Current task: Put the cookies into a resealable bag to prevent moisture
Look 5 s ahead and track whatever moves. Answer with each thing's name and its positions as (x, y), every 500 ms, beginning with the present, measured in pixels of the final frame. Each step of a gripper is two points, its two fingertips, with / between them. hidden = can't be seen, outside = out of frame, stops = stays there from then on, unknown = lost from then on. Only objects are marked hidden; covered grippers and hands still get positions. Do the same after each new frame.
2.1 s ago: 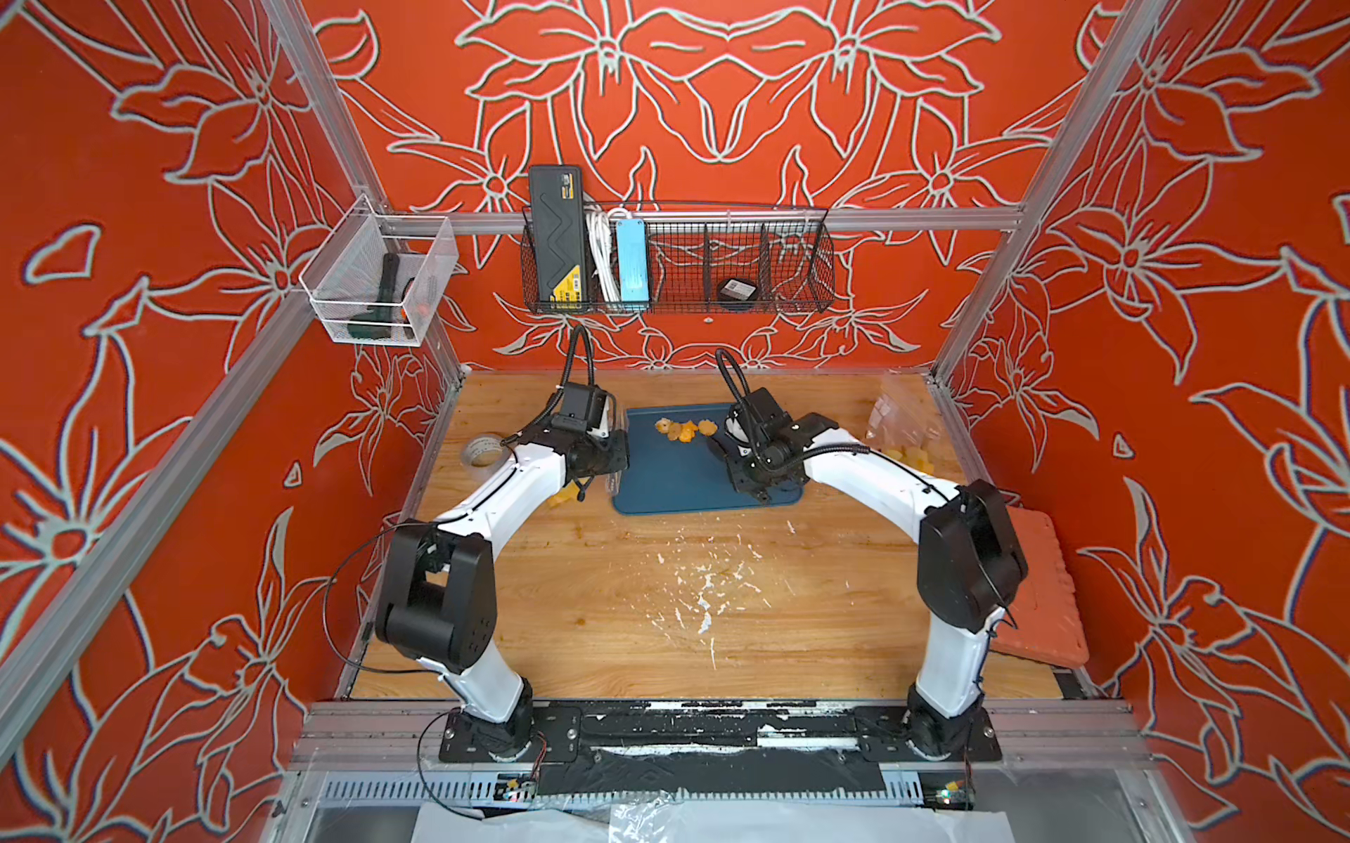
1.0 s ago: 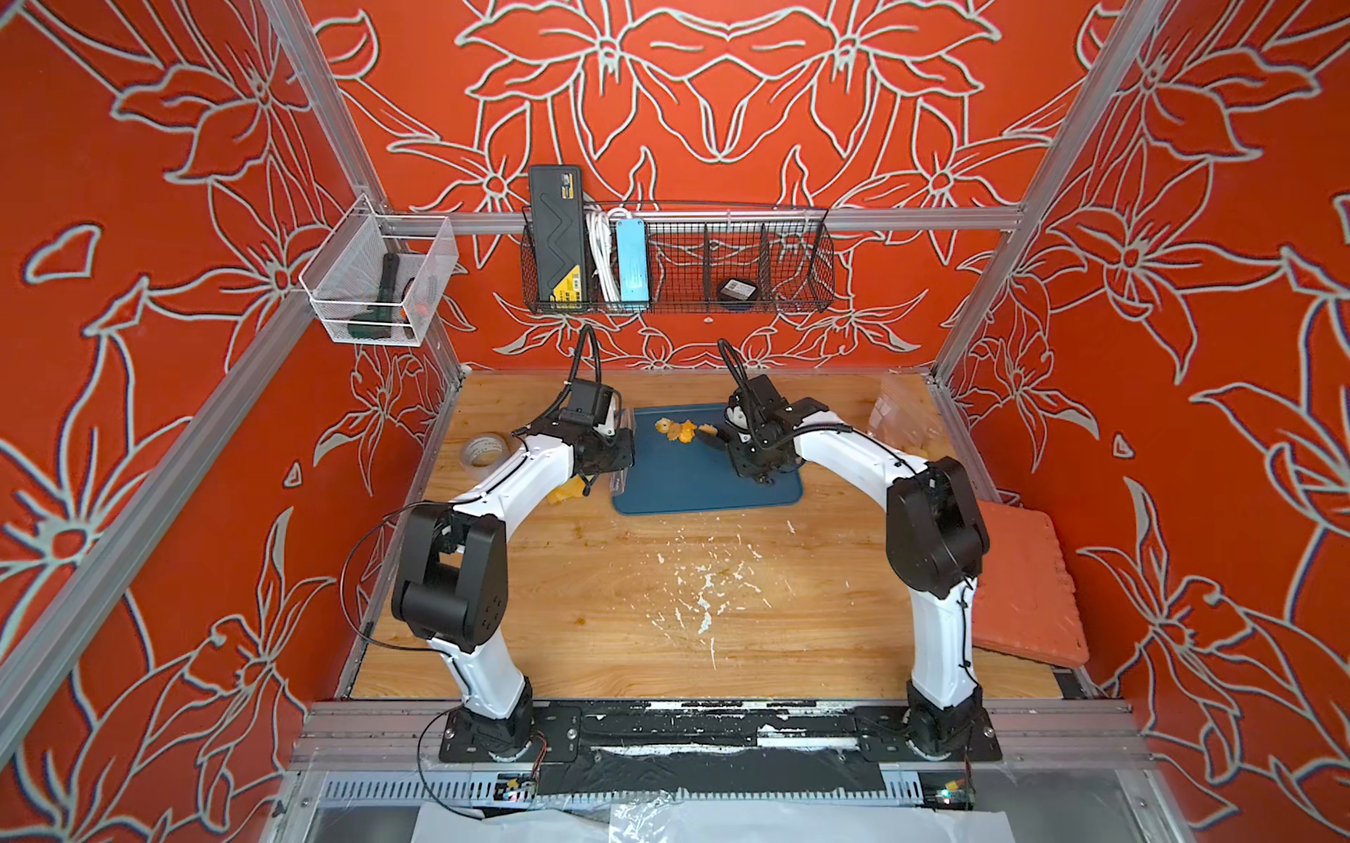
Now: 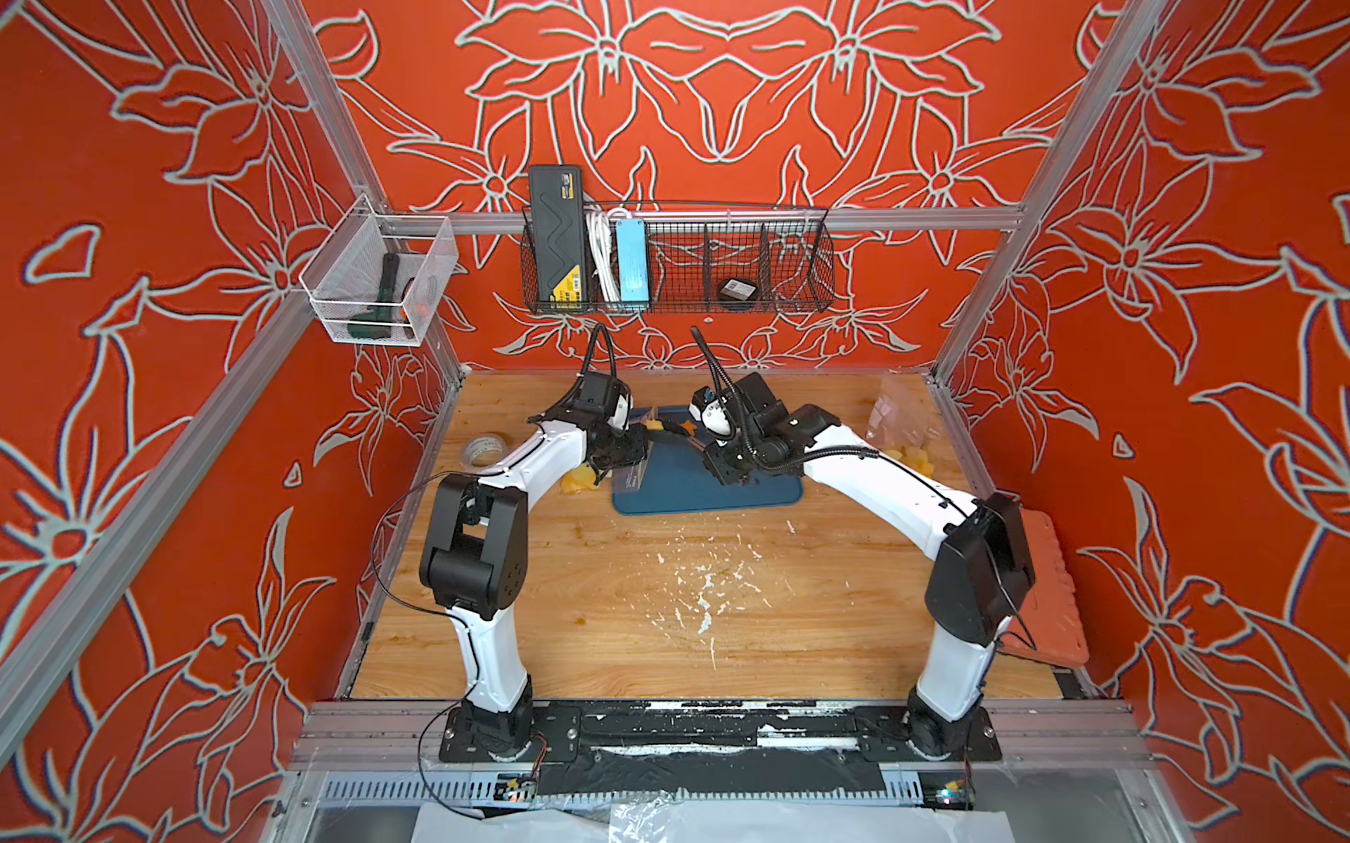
black tongs: (702, 440) (697, 458) (681, 461) (670, 458) (669, 458) (681, 462) (718, 467) (745, 468) (747, 465) (721, 455) (728, 459)
orange cookie: (654, 426) (659, 446) hidden hidden hidden hidden (620, 466) stops
left gripper: (641, 451)/(641, 443) (643, 451)/(643, 443) (644, 449)/(644, 441) (642, 447)/(642, 438) (636, 447)/(636, 438) (634, 447)/(634, 438) (631, 447)/(631, 438) (623, 444)/(623, 436) stops
right gripper: (709, 453)/(717, 440) (704, 468)/(710, 454) (689, 472)/(697, 457) (679, 471)/(688, 456) (679, 471)/(688, 456) (691, 476)/(700, 460) (727, 483)/(738, 468) (751, 485)/(763, 472) (747, 478)/(761, 465) (724, 467)/(735, 455) (733, 471)/(744, 459)

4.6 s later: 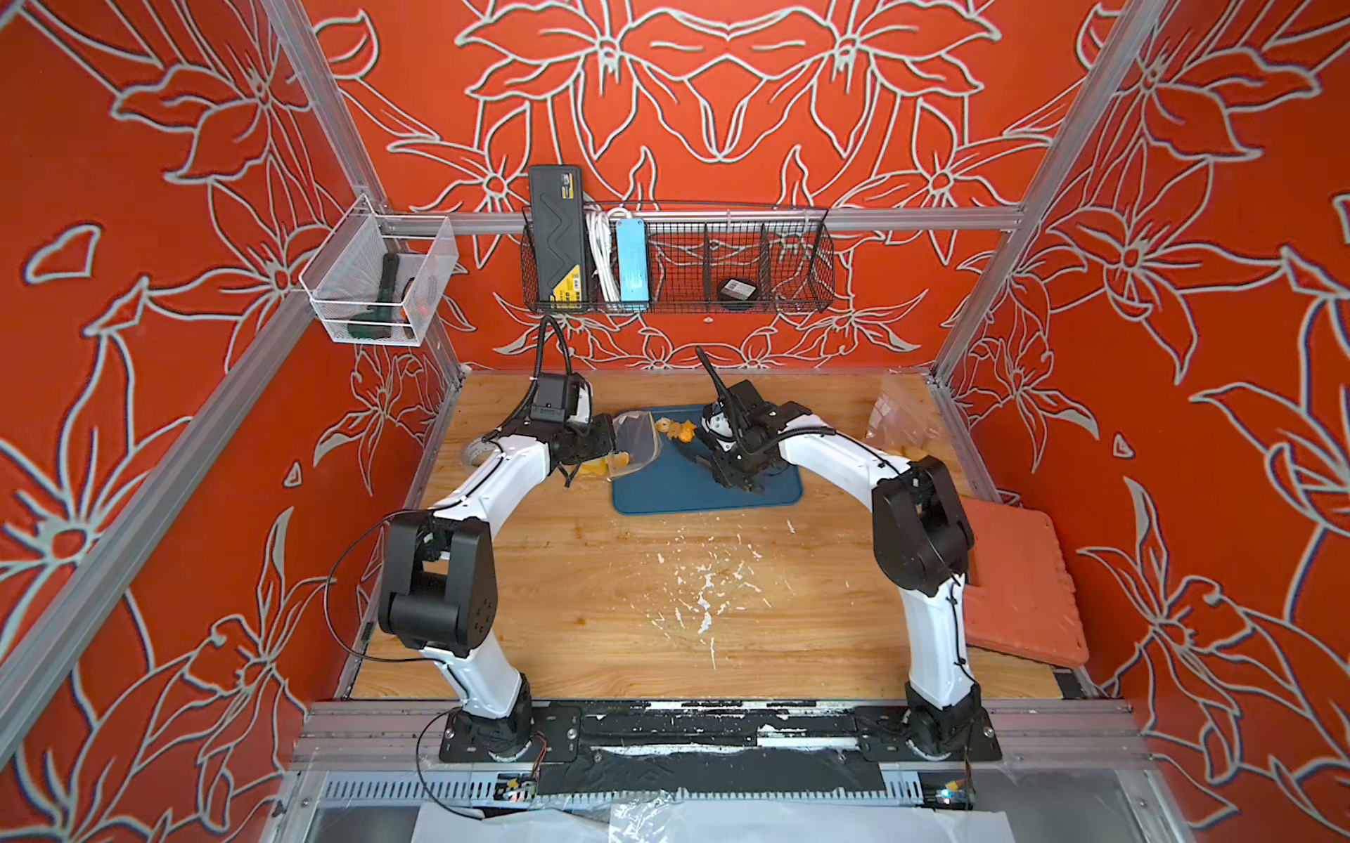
clear resealable bag: (618, 449) (619, 449) (624, 450) (632, 453) (634, 456) (635, 457) (613, 457) (579, 459) (579, 459) (598, 457) (610, 449)
black tongs: (715, 453) (732, 460) (747, 467) (725, 468) (699, 466) (709, 471) (722, 474) (715, 468) (708, 458) (714, 452) (726, 449)
orange cookie: (618, 459) (619, 459) (621, 462) (619, 469) (618, 472) (622, 468) (610, 464) (577, 469) (575, 470) (591, 467) (597, 466)
orange cookie: (688, 430) (697, 439) (707, 447) (680, 443) (659, 446) (645, 462) (619, 475) (581, 478) (581, 477) (599, 476) (603, 472)
left gripper: (614, 440)/(614, 432) (615, 440)/(615, 432) (619, 443)/(619, 434) (629, 448)/(629, 440) (634, 451)/(634, 442) (628, 448)/(628, 440) (599, 442)/(597, 433) (573, 436)/(569, 427) (577, 435)/(573, 427) (594, 431)/(591, 422) (612, 415)/(610, 407)
right gripper: (719, 466)/(730, 453) (737, 473)/(747, 460) (753, 479)/(764, 467) (740, 486)/(749, 471) (711, 482)/(719, 467) (721, 490)/(733, 476) (730, 490)/(742, 475) (720, 481)/(732, 466) (712, 472)/(725, 458) (719, 466)/(731, 454) (736, 464)/(747, 451)

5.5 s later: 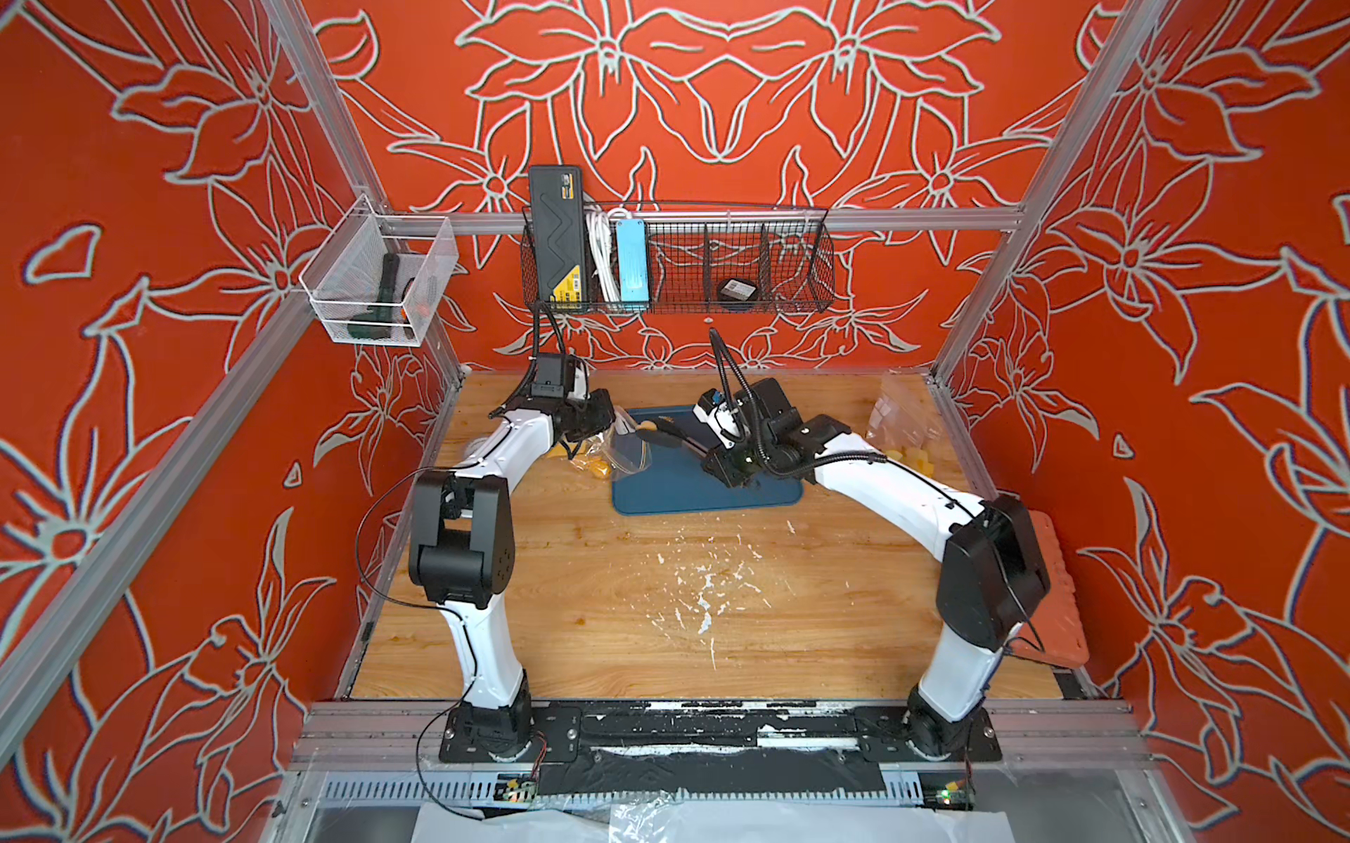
black tongs: (692, 443) (669, 451) (667, 455) (677, 450) (674, 451) (693, 461) (696, 454) (692, 445) (692, 448) (712, 454) (678, 464)
round tan cookie: (645, 426) (622, 440) hidden hidden hidden (616, 462) stops
round tan cookie: hidden (662, 424) (662, 424) (662, 424) (662, 424) (662, 424) (662, 424) (661, 424) (662, 428) (678, 438) (634, 446)
right gripper: (709, 459)/(717, 447) (686, 464)/(692, 449) (682, 467)/(688, 452) (690, 464)/(698, 450) (685, 465)/(694, 449) (702, 478)/(714, 461) (702, 469)/(715, 454) (697, 458)/(709, 445) (696, 460)/(709, 448) (718, 467)/(728, 454) (691, 478)/(700, 464)

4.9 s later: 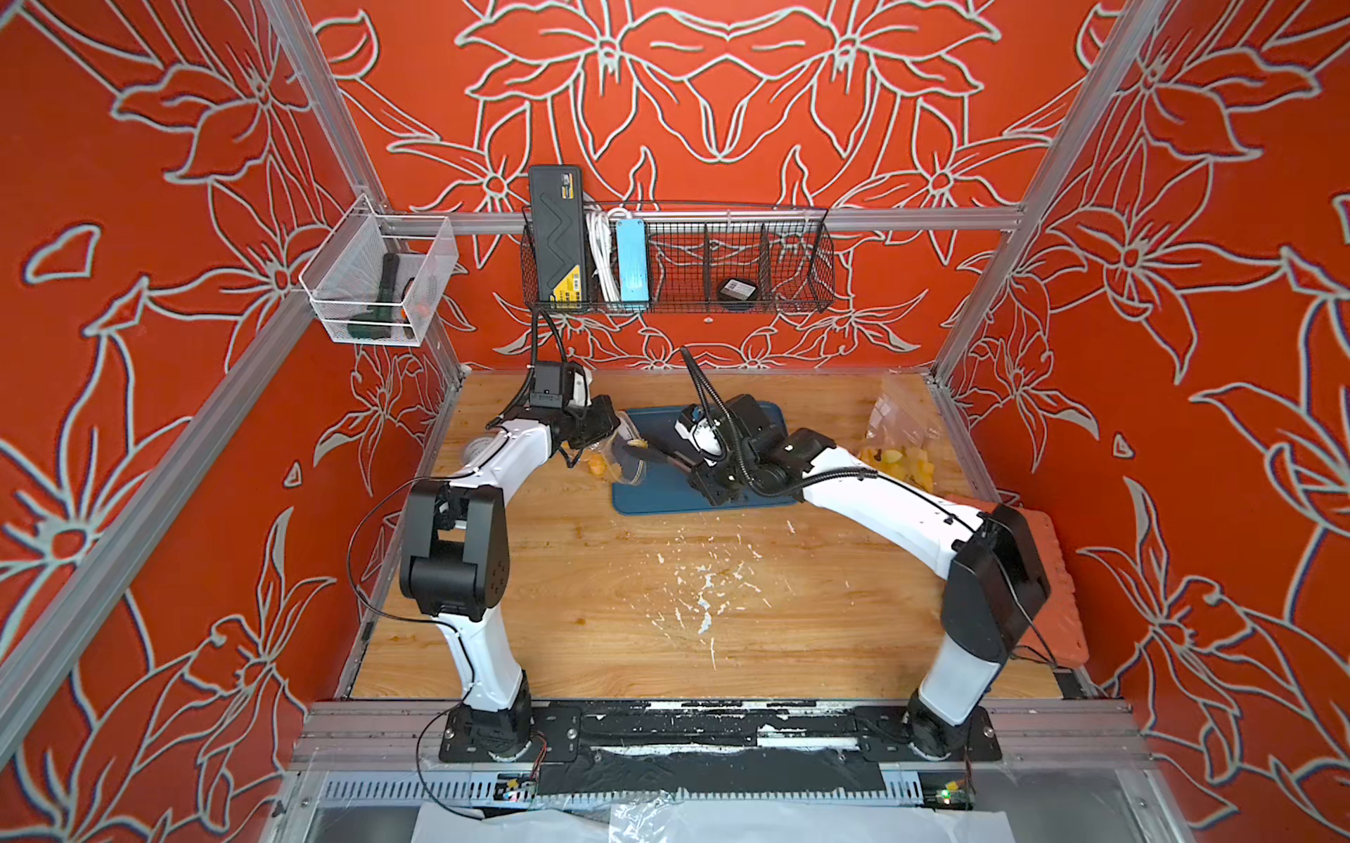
clear resealable bag: (610, 451) (610, 451) (612, 451) (612, 451) (612, 451) (612, 451) (612, 451) (608, 448) (622, 465) (667, 516) (688, 542)
black tongs: (681, 464) (666, 462) (659, 460) (697, 473) (769, 500) (776, 514) stops
orange cookie: (597, 464) (597, 464) (597, 464) (597, 464) (597, 464) (597, 464) (597, 464) (591, 459) (602, 473) (659, 530) (692, 561)
orange cookie: (610, 472) (607, 471) (603, 470) (604, 470) (605, 470) (605, 470) (605, 470) (600, 466) (613, 480) (670, 536) (701, 568)
round tan cookie: (614, 468) (613, 468) (612, 468) (612, 469) (614, 472) (614, 472) (614, 472) (611, 468) (626, 486) (667, 533) (679, 546)
round tan cookie: (637, 445) (629, 449) hidden hidden (620, 466) (620, 466) (620, 466) (619, 463) (635, 482) (678, 529) (698, 544)
left gripper: (616, 424)/(614, 415) (618, 424)/(616, 415) (618, 424)/(616, 415) (618, 424)/(616, 415) (618, 424)/(616, 415) (618, 424)/(616, 415) (617, 424)/(615, 415) (611, 420)/(609, 411) (621, 433)/(620, 424) (665, 481)/(665, 473) (681, 506)/(681, 498)
right gripper: (694, 478)/(702, 464) (678, 476)/(686, 461) (667, 473)/(676, 457) (702, 489)/(714, 476) (767, 522)/(785, 516) (771, 539)/(794, 532) (766, 540)/(795, 533) (763, 531)/(791, 518) (776, 530)/(782, 503) (786, 552)/(781, 518) (763, 561)/(755, 531)

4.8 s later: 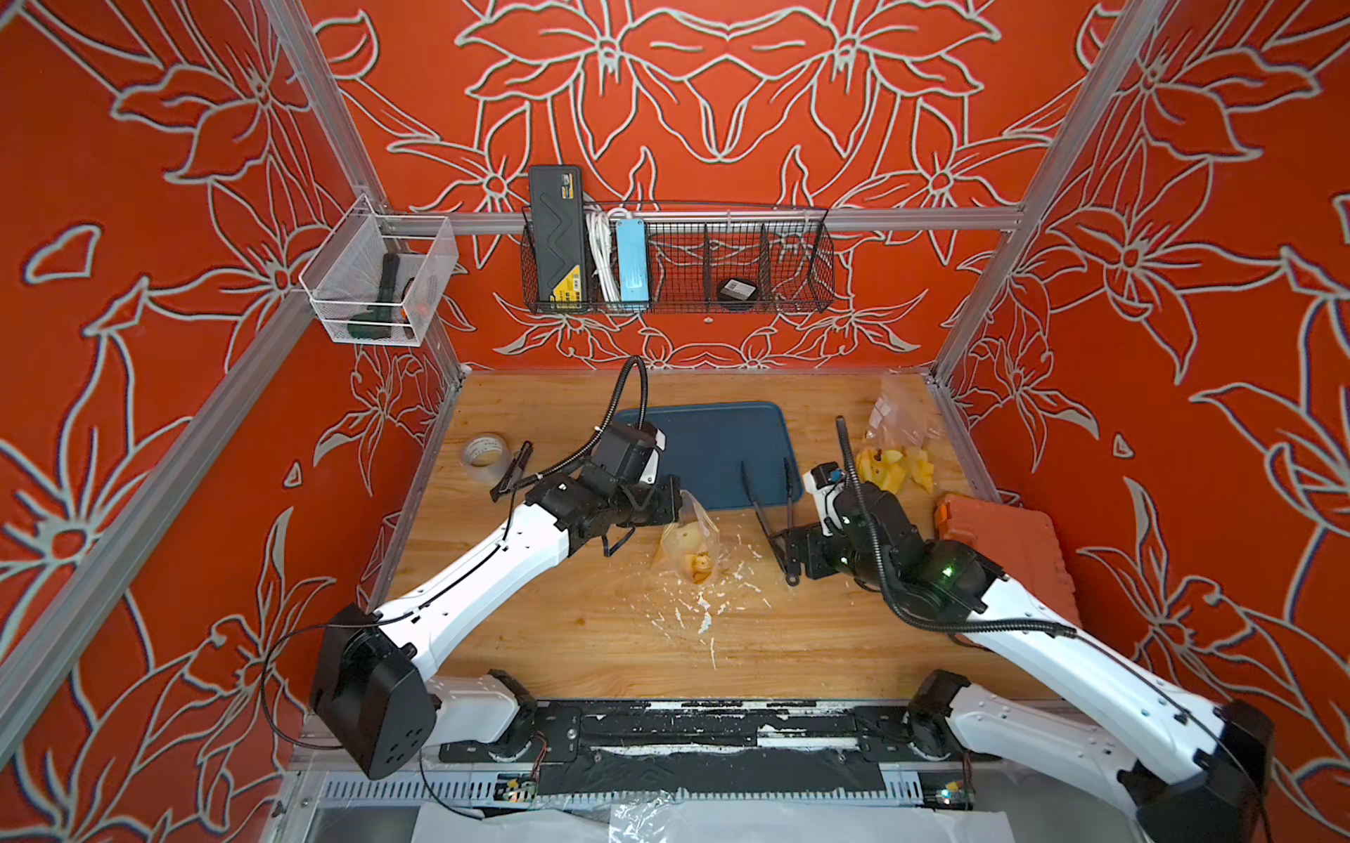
clear resealable bag: (688, 542) (689, 542) (695, 540) (703, 537) (713, 540) (713, 544) (713, 544) (717, 546) (721, 549) (728, 561) (700, 551)
orange cookie: (692, 561) (693, 561) (694, 558) (697, 558) hidden hidden hidden (700, 569) (701, 570) (711, 596) (687, 581)
orange cookie: (700, 569) (702, 566) (702, 562) (705, 563) hidden hidden hidden (707, 575) (709, 576) (723, 609) (708, 591)
round tan cookie: (679, 546) (679, 547) (687, 544) (696, 539) hidden hidden hidden hidden hidden (707, 573) (668, 566)
round tan cookie: (698, 544) (698, 545) (705, 546) (714, 546) hidden hidden hidden hidden hidden (732, 582) (704, 560)
left gripper: (681, 504)/(681, 495) (680, 510)/(680, 501) (675, 526)/(678, 504) (686, 552)/(677, 513) (696, 571)/(690, 527) (711, 586)/(707, 540) (713, 561)/(715, 535) (713, 544)/(717, 533) (709, 541)/(712, 531) (709, 531)/(707, 523) (672, 518)/(670, 510)
right gripper: (783, 565)/(776, 533) (733, 556)/(722, 529) (722, 526)/(710, 505) (729, 506)/(720, 492) (736, 521)/(730, 510) (736, 523)/(730, 514) (736, 523)/(730, 514) (736, 523)/(730, 514) (764, 533)/(751, 509) (829, 548)/(814, 504) (783, 576)/(753, 543)

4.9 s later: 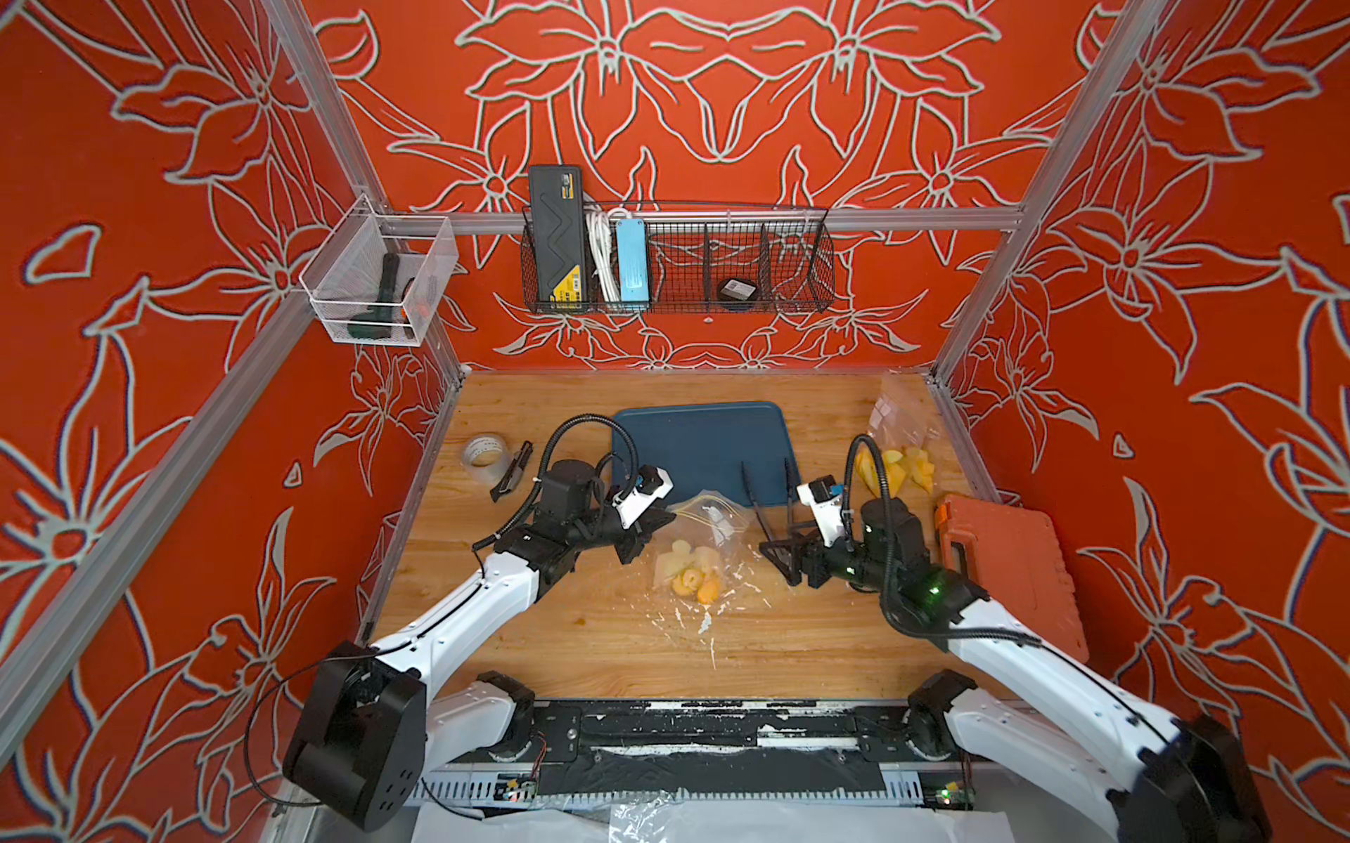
right gripper: (789, 582)/(759, 546) (759, 552)/(726, 531) (754, 534)/(721, 518) (747, 540)/(730, 527) (738, 535)/(732, 527) (745, 523)/(738, 514) (750, 538)/(744, 531) (753, 555)/(747, 549) (748, 553)/(742, 547) stops

